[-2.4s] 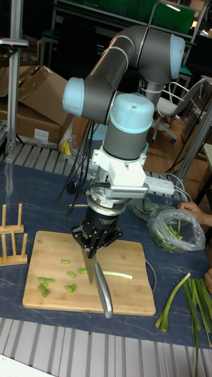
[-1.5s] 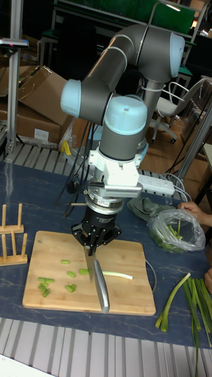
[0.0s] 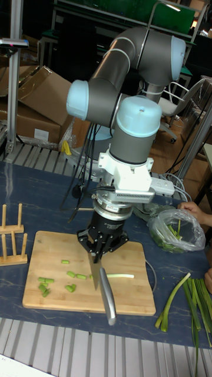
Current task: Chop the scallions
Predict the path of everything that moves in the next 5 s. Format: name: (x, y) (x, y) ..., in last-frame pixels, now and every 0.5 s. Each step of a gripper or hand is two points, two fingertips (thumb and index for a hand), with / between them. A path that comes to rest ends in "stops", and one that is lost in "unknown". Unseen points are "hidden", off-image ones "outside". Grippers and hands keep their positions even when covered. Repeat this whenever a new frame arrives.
steel kitchen knife: (99, 276) (101, 272) (102, 270) (102, 273) (100, 278) (99, 282) (99, 282) (99, 276) (98, 269) (98, 265) (98, 270)
scallion stalk: (112, 276) (112, 276) (112, 276) (112, 277) (110, 282) (108, 287) (108, 285) (106, 279) (103, 272) (101, 267) (101, 267)
light green scallion piece: (94, 277) (94, 277) (94, 277) (94, 279) (91, 284) (88, 289) (89, 288) (86, 286) (84, 285) (82, 284) (82, 284)
pale scallion piece: (110, 276) (110, 276) (110, 276) (110, 277) (108, 282) (106, 287) (106, 285) (102, 278) (97, 272) (93, 266) (93, 266)
pale scallion piece: (116, 275) (116, 275) (116, 276) (116, 277) (114, 282) (113, 287) (113, 284) hidden hidden hidden hidden
white scallion piece: (122, 275) (122, 275) (122, 276) (121, 277) (120, 282) (119, 287) (119, 284) (114, 278) (110, 272) (106, 268) (106, 268)
white scallion piece: (127, 276) (127, 276) (127, 276) (127, 277) (126, 282) (125, 288) (125, 284) (120, 279) (116, 273) (112, 269) (112, 269)
black two-finger gripper: (95, 263)/(97, 263) (97, 260)/(99, 260) (98, 258)/(101, 258) (98, 261)/(100, 261) (96, 266)/(99, 265) (94, 270)/(97, 270) (94, 270)/(97, 270) (94, 264)/(96, 263) (94, 257)/(96, 257) (94, 253)/(96, 253) (94, 258)/(97, 257)
human hand on the left: (209, 272)/(205, 276) (209, 272)/(205, 276) (209, 272)/(205, 276) (205, 272)/(201, 276) (186, 272)/(182, 276) (168, 273)/(162, 276) (130, 282)/(125, 287) (126, 277)/(122, 281) (122, 271)/(118, 275) (121, 266)/(117, 270) (130, 263)/(126, 269)

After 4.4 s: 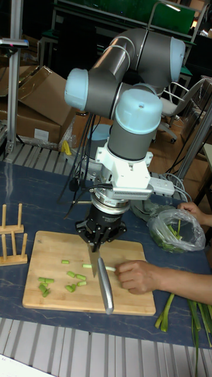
steel kitchen knife: (97, 264) (98, 269) (99, 271) (98, 272) (97, 274) (97, 273) (97, 270) (99, 269) (103, 271) (104, 274) (102, 278)
green scallion piece: (81, 277) (81, 277) (81, 277) (81, 277) (81, 277) (79, 278) (77, 278) stops
light green scallion piece: (82, 284) (82, 284) (82, 284) (82, 284) (82, 284) (80, 284) (77, 286) stops
light green scallion piece: (86, 266) (86, 266) (86, 266) (86, 266) (85, 267) (82, 268) (77, 270) (75, 270) stops
black two-finger gripper: (93, 252)/(96, 252) (94, 257)/(97, 256) (95, 259)/(97, 259) (94, 260)/(97, 259) (93, 263)/(96, 262) (93, 262)/(96, 261) (93, 258)/(96, 258) (95, 257)/(97, 257) (99, 259)/(102, 259) (100, 262)/(103, 262) (99, 266)/(101, 265)
human hand on the left: (119, 267)/(115, 271) (128, 263)/(124, 269) (164, 268)/(160, 274) (211, 278)/(207, 282) stops

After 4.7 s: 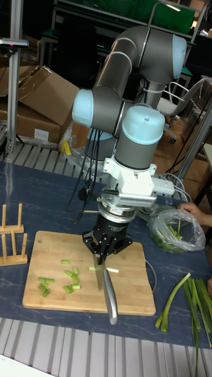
steel kitchen knife: (103, 276) (102, 278) (101, 281) (107, 266) (110, 263) (111, 265) (110, 268) (110, 271) (109, 275) (109, 280) (109, 281)
scallion stalk: (104, 269) (106, 269) (107, 269) (107, 269) (107, 269) (107, 269) (107, 269) (107, 269) (108, 270) (109, 272) (109, 273)
pale scallion piece: (92, 268) (88, 268) (84, 268) (82, 269) stops
pale scallion piece: hidden hidden hidden (99, 268) (99, 268) (99, 268) (99, 268) (99, 268) (99, 269) (99, 271) (98, 273)
black two-finger gripper: (99, 264)/(102, 264) (98, 266)/(101, 266) (97, 268)/(99, 268) (103, 254)/(105, 254) (107, 251)/(109, 251) (107, 253)/(110, 253) (107, 256)/(110, 256) (107, 259)/(109, 259) (106, 263)/(109, 263) (106, 267)/(109, 267) (106, 269)/(109, 269)

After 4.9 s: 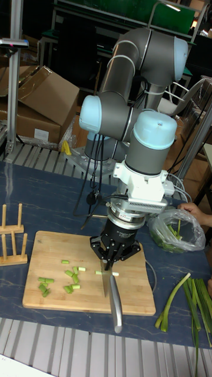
steel kitchen knife: (109, 283) (111, 276) (114, 269) (115, 269) (115, 279) (115, 281) (115, 283) (115, 285) (115, 287) (111, 276) (118, 276)
scallion stalk: (109, 273) (110, 273) (111, 273) (111, 273) (111, 273) (111, 273) (111, 273) (111, 273) (112, 274) (114, 273) (114, 273)
pale scallion piece: (98, 273) (96, 273) (95, 273) (93, 273) (93, 273) (93, 273) (93, 273) (93, 273) (93, 273) (88, 272) (86, 272)
white scallion piece: hidden hidden hidden (106, 272) (106, 272) (106, 272) (106, 272) (106, 273) (105, 273) (84, 291) (80, 294)
black two-finger gripper: (106, 270)/(109, 270) (108, 263)/(111, 263) (111, 256)/(113, 256) (112, 256)/(115, 256) (113, 266)/(116, 265) (113, 268)/(115, 268) (112, 271)/(115, 270) (112, 272)/(115, 272) (112, 274)/(115, 274) (108, 264)/(110, 263) (115, 263)/(118, 263)
human hand on the left: (211, 278)/(208, 282) (211, 278)/(208, 282) (211, 278)/(208, 282) (211, 279)/(208, 283) (211, 283)/(209, 286) (211, 282)/(209, 285) stops

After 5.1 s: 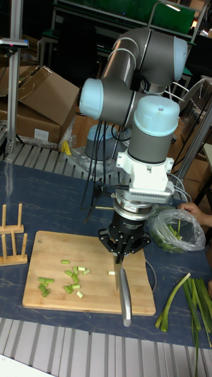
steel kitchen knife: (120, 276) (121, 280) (121, 283) (121, 286) (114, 284) (82, 265) (51, 246) (25, 231) (23, 230) (21, 230) (21, 238)
white scallion piece: (80, 295) (80, 294) (81, 294) (81, 294) (81, 294) (81, 292) (82, 290) stops
white scallion piece: (111, 273) (111, 273) (112, 273) (111, 274) (108, 276) (94, 286) (80, 296) (69, 304) stops
black two-finger gripper: (117, 264)/(120, 263) (118, 268)/(121, 267) (119, 271)/(121, 271) (118, 274)/(121, 274) (111, 272)/(114, 272) (80, 253)/(82, 253) (48, 233)/(51, 233) (22, 218)/(25, 218) (20, 218)/(23, 217) (18, 219)/(21, 219) (17, 228)/(20, 228)

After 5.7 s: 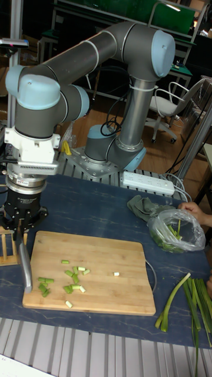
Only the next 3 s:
steel kitchen knife: (21, 249) (26, 249) (32, 249) (25, 250) (14, 252) (13, 251) (12, 251)
black two-finger gripper: (15, 241)/(19, 240) (14, 241)/(25, 239) (12, 242)/(33, 238) (10, 239)/(32, 236) (7, 237)/(30, 234) (16, 224)/(35, 223) (26, 212)/(41, 211)
human hand on the left: (211, 278)/(207, 284) (210, 272)/(207, 279) (209, 265)/(206, 273) (202, 260)/(199, 269) (194, 256)/(191, 266) outside outside

